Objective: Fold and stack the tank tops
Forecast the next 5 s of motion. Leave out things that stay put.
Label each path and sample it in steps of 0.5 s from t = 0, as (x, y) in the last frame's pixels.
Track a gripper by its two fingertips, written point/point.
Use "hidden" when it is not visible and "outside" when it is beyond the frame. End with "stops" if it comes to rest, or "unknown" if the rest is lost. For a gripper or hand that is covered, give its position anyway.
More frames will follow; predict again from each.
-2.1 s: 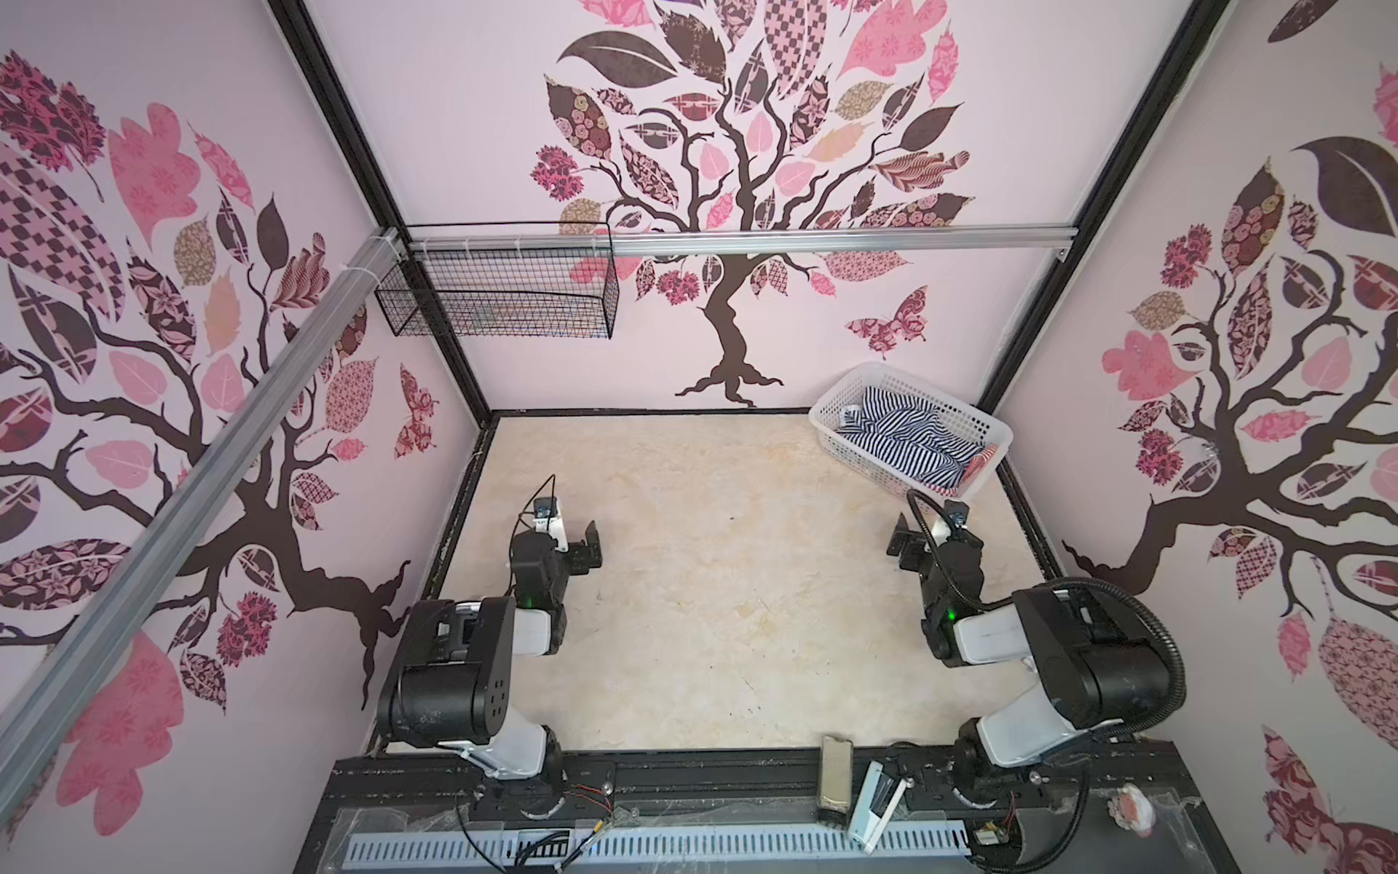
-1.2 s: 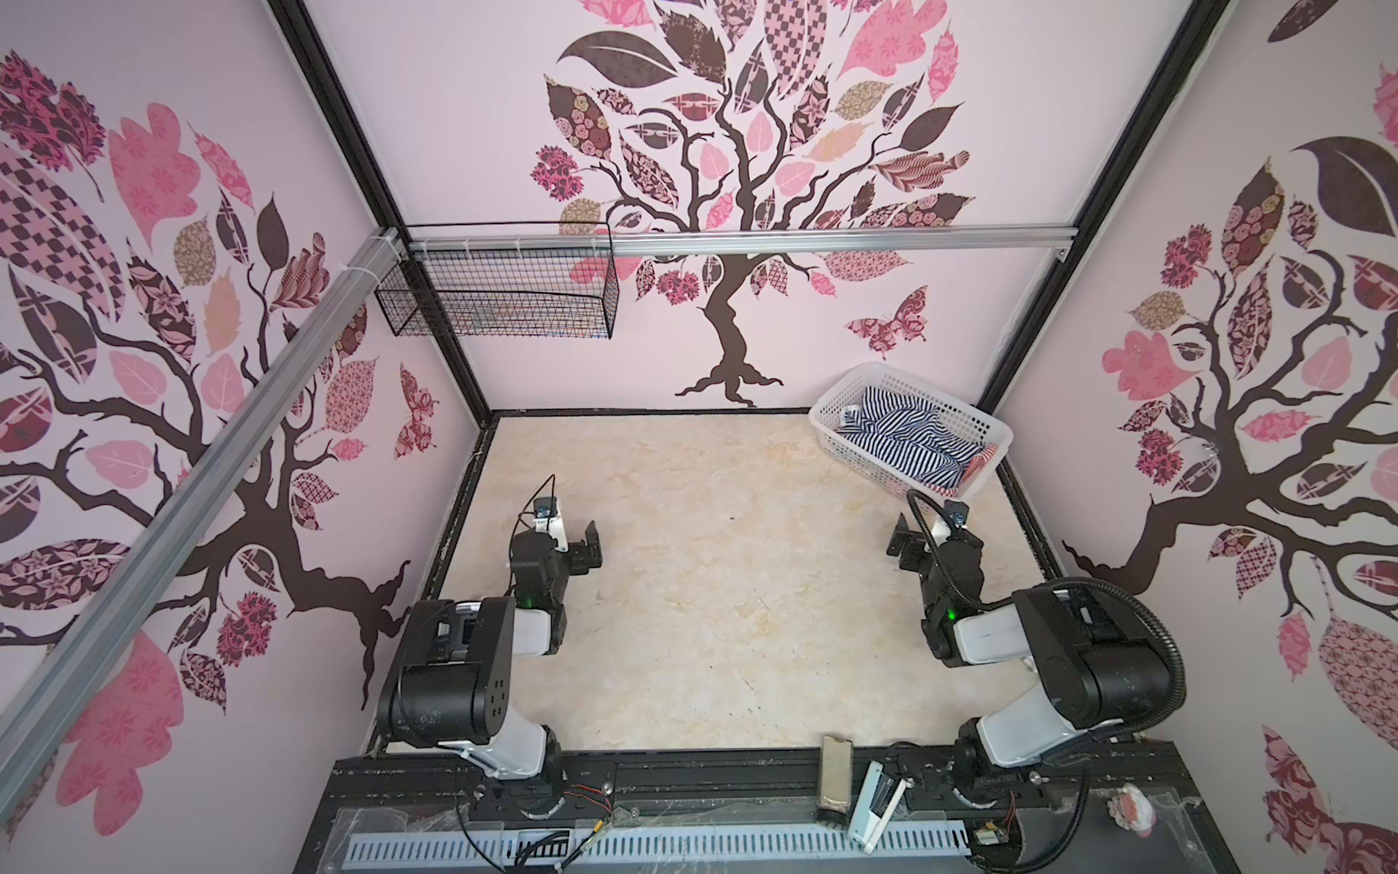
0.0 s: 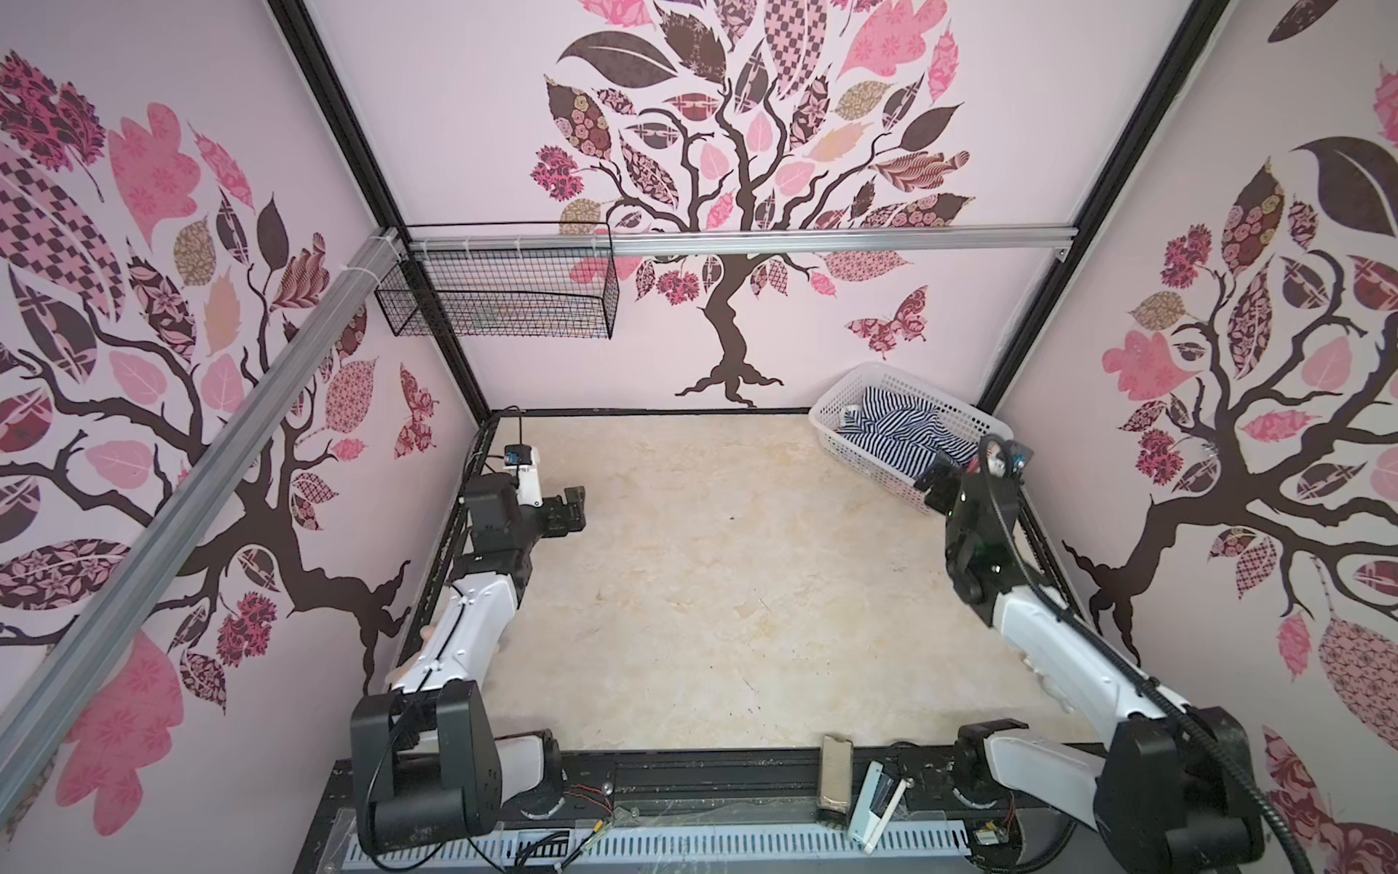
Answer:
navy and white striped tank top: (906, 437) (906, 437) (906, 437) (906, 437) (906, 437) (914, 432) (886, 395) (759, 465) (705, 487) (769, 520) (816, 560)
left gripper: (579, 489)/(581, 505) (604, 521)/(603, 532) (612, 540)/(609, 551) (615, 549)/(611, 560) (618, 558)/(613, 569) (618, 558)/(614, 569) (618, 555)/(614, 566) (609, 546)/(607, 557) (600, 542)/(598, 553) (605, 546)/(603, 557) (612, 546)/(609, 557)
right gripper: (935, 461)/(920, 483) (955, 428)/(941, 446) (954, 429)/(943, 445) (948, 428)/(939, 441) (943, 426)/(936, 438) (952, 395)/(945, 404) (899, 341)/(894, 352) (785, 333)/(782, 344) (734, 376)/(732, 387) (800, 406)/(797, 417) (778, 418)/(776, 429)

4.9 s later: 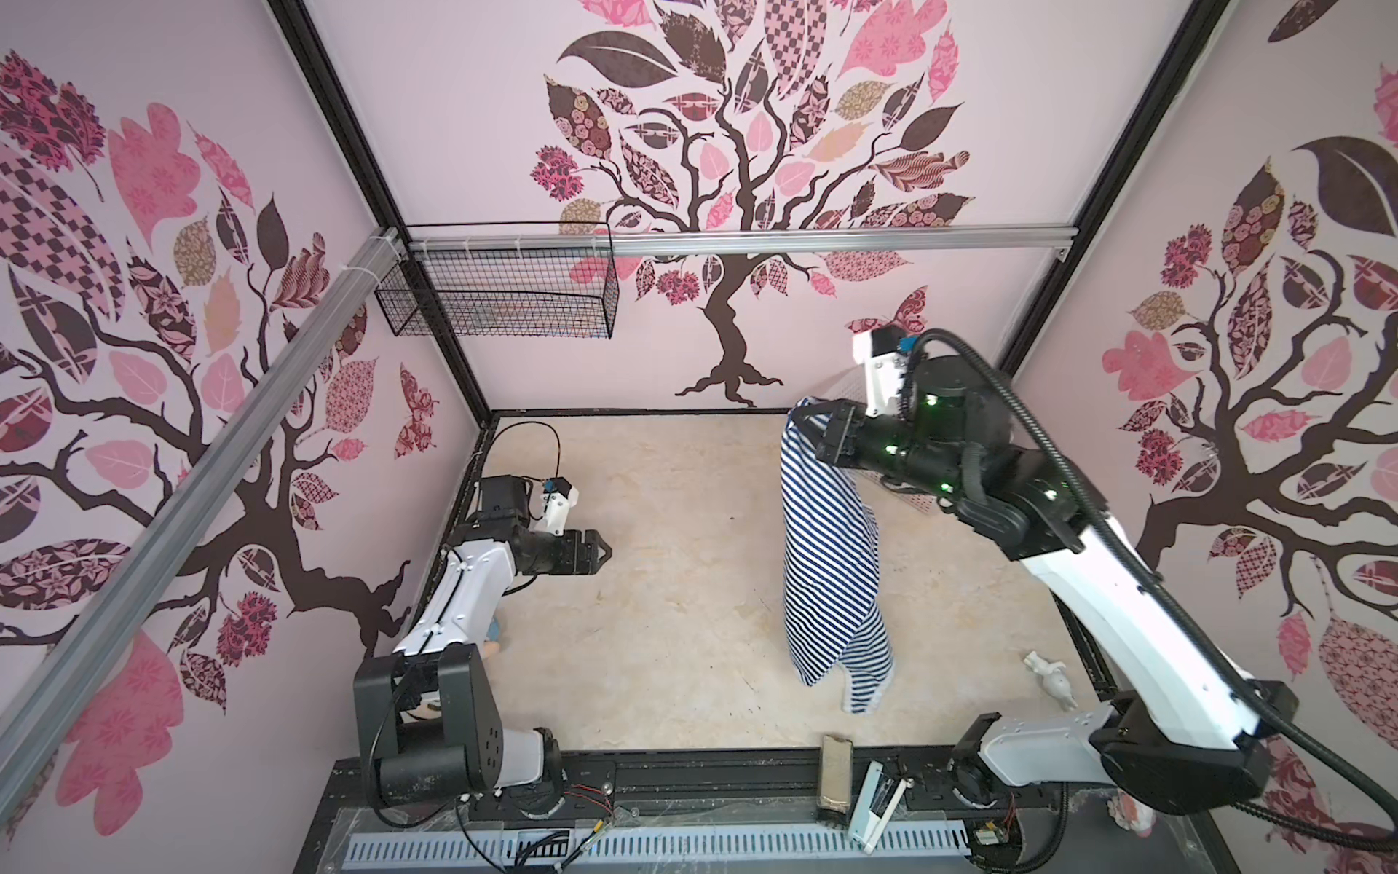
navy and white striped tank top: (832, 559) (751, 564) (741, 559) (751, 562) (739, 566) (733, 545) (727, 524) stops
left gripper: (612, 546)/(609, 557) (612, 544)/(609, 555) (675, 564)/(668, 575) (708, 562)/(699, 575) (709, 545)/(698, 558) (716, 547)/(704, 560) (724, 550)/(711, 563) (744, 551)/(730, 564) (756, 547)/(741, 560) stops
right gripper: (795, 413)/(793, 424) (710, 439)/(710, 448) (745, 463)/(745, 474) (771, 461)/(771, 472) (772, 482)/(772, 493) (777, 458)/(778, 468) (781, 433)/(783, 442) (786, 434)/(789, 443) (790, 441)/(792, 449) stops

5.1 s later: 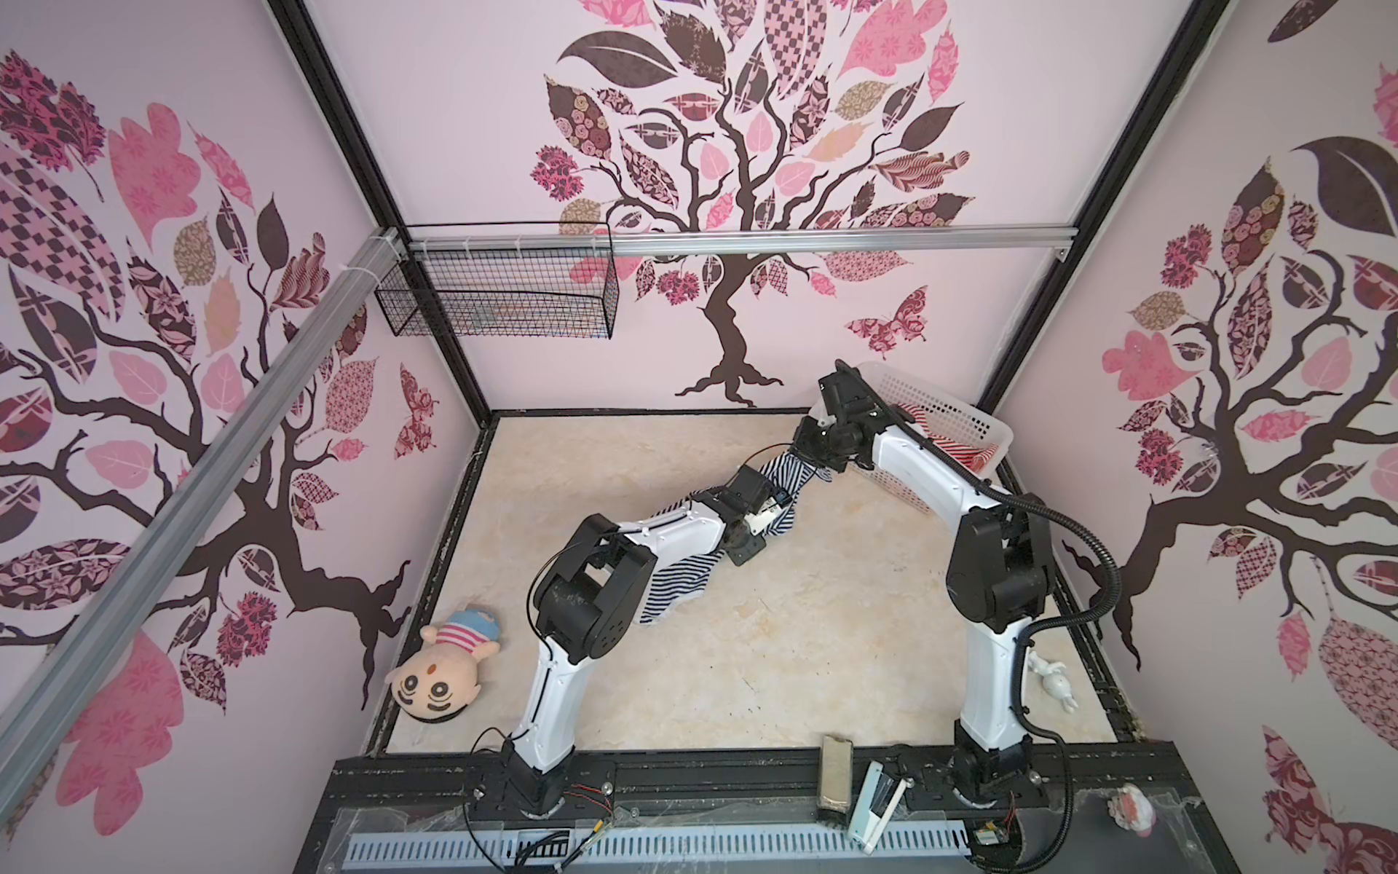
navy and white striped tank top: (721, 531) (716, 533) (679, 540) stops
left gripper: (762, 548)/(745, 562) (745, 542)/(732, 555) (642, 494)/(633, 509) (637, 502)/(629, 515) (634, 517)/(625, 529) (637, 551)/(626, 565) (643, 555)/(632, 568) (644, 554)/(633, 565) (640, 547)/(629, 558) (653, 552)/(642, 563) (654, 551)/(643, 562)
right gripper: (793, 446)/(795, 454) (795, 446)/(797, 454) (773, 479)/(775, 487) (766, 492)/(769, 502) (771, 504)/(775, 516) (814, 509)/(816, 524) stops

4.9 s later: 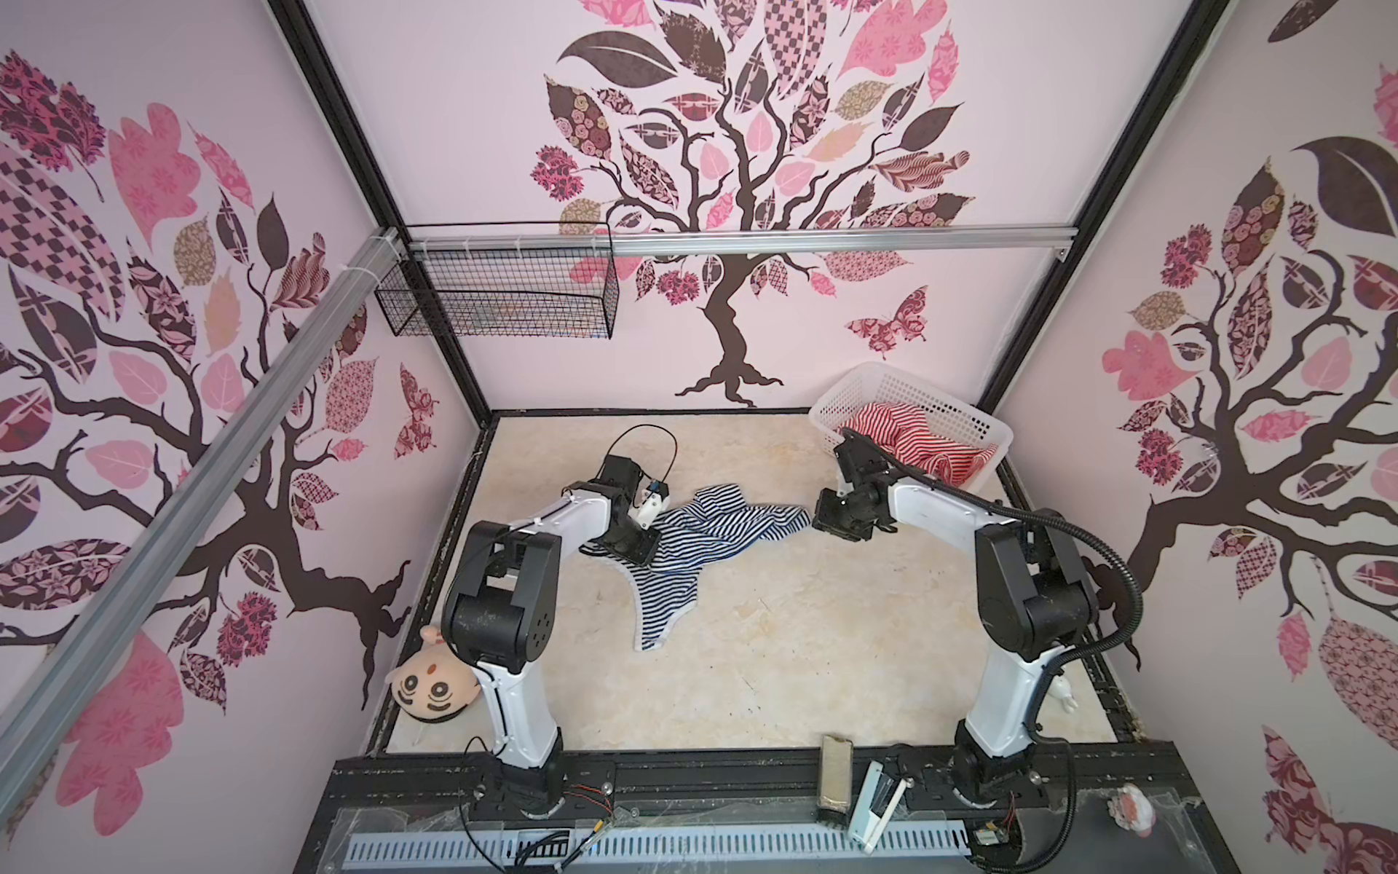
navy and white striped tank top: (686, 548) (686, 548) (689, 552) (692, 556) (692, 557) (691, 557) (690, 557) (691, 539) (701, 489) (702, 507) (703, 526)
left gripper: (653, 551)/(642, 562) (657, 553)/(647, 566) (631, 551)/(623, 563) (604, 549)/(599, 560) (598, 548)/(594, 559) (597, 548)/(593, 559) (596, 548)/(592, 559) (593, 507)/(589, 516) (576, 410)/(576, 419) (559, 406)/(559, 415) (542, 402)/(542, 412)
right gripper: (817, 511)/(815, 527) (817, 511)/(815, 527) (811, 528)/(810, 541) (805, 545)/(805, 556) (810, 556)/(810, 571) (797, 552)/(798, 565) (791, 551)/(793, 562) (805, 520)/(807, 531) (850, 434)/(850, 445) (875, 432)/(875, 443) (899, 429)/(899, 440)

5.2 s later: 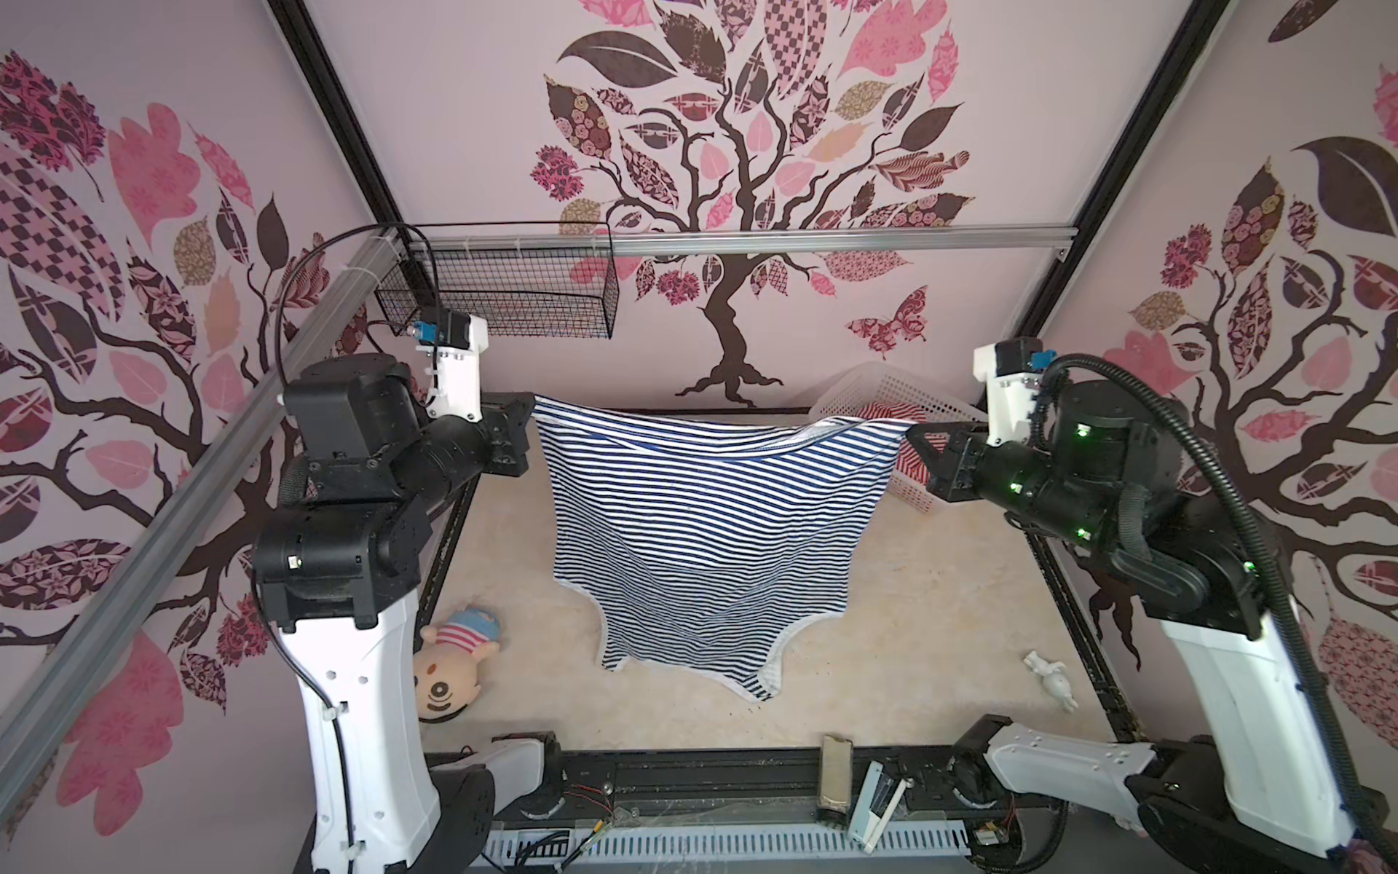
navy and white striped tank top: (703, 533) (699, 544) (703, 548) (736, 531) (736, 534) (736, 536) (727, 526) (706, 496) (695, 506) (688, 506) (670, 499)
left gripper: (535, 400)/(535, 411) (621, 410)/(618, 419) (706, 419)/(699, 427) (763, 435)/(756, 444) (732, 489)/(723, 499) (702, 544)/(690, 555) (669, 545)/(656, 556) (631, 465)/(620, 476) (643, 497)/(631, 508) (649, 529)/(636, 541) (641, 541)/(628, 554)
right gripper: (909, 428)/(909, 439) (866, 468)/(866, 479) (834, 503)/(834, 514) (840, 516)/(840, 527) (836, 520)/(837, 531) (832, 524)/(834, 535) (822, 542)/(825, 552) (802, 579)/(806, 590) (748, 623)/(755, 634) (748, 593)/(754, 604) (752, 543)/(756, 554)

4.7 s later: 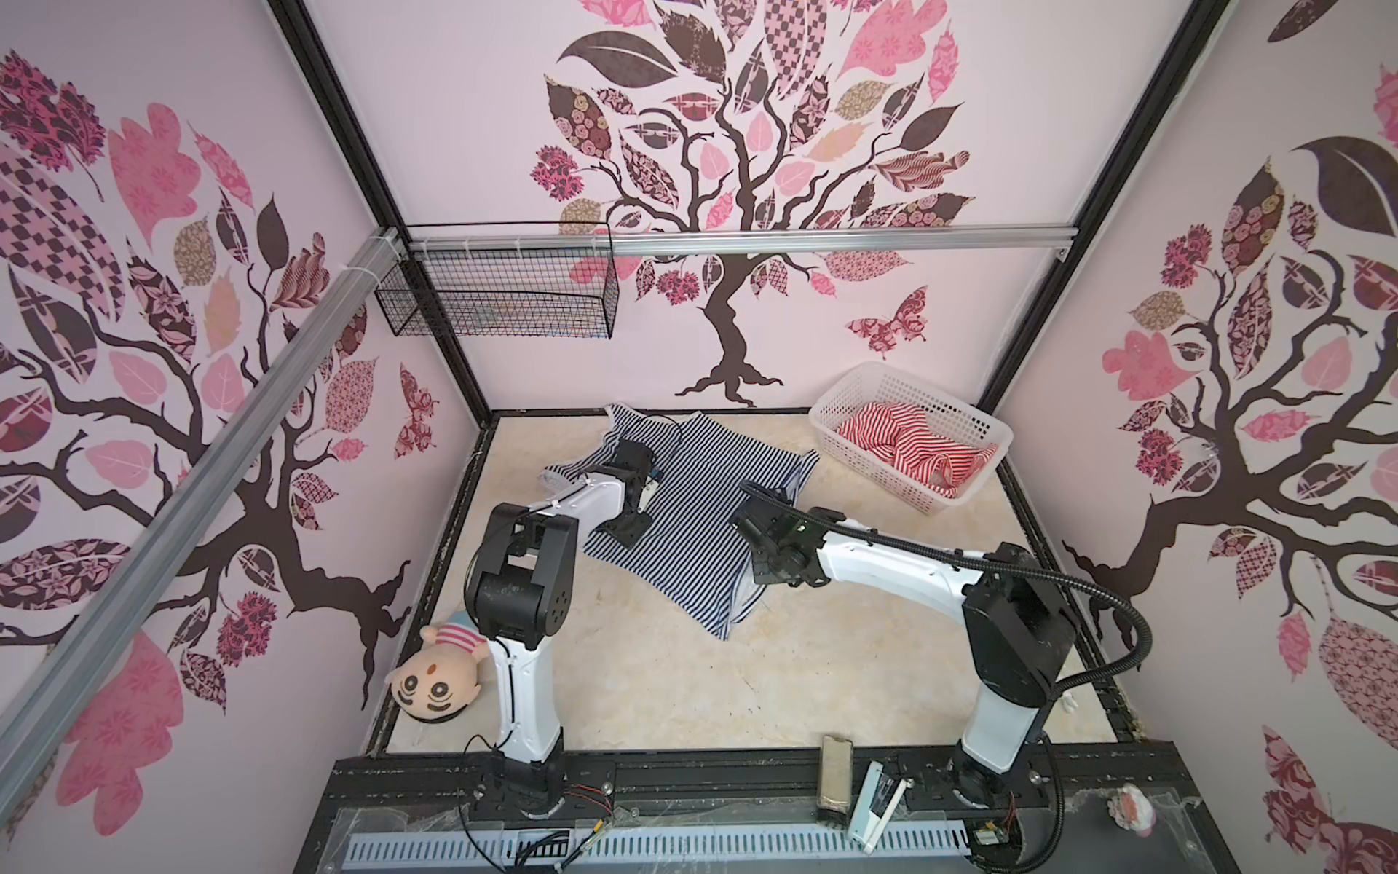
navy and white striped tank top: (686, 505) (659, 495) (644, 489) (647, 487) (647, 487) (647, 487) (647, 487) (647, 487) (647, 487) (647, 489) (673, 500)
left gripper: (644, 533)/(631, 546) (639, 547)/(626, 560) (630, 576)/(617, 588) (618, 613)/(605, 624) (611, 621)/(598, 634) stops
right gripper: (754, 568)/(758, 579) (751, 526)/(754, 537) (766, 487)/(767, 499) (785, 468)/(786, 481) (775, 471)/(779, 484) (771, 487)/(775, 500) (775, 487)/(779, 500) (771, 472)/(774, 486) (768, 477)/(772, 489) (769, 487)/(773, 498) (795, 522)/(798, 533)

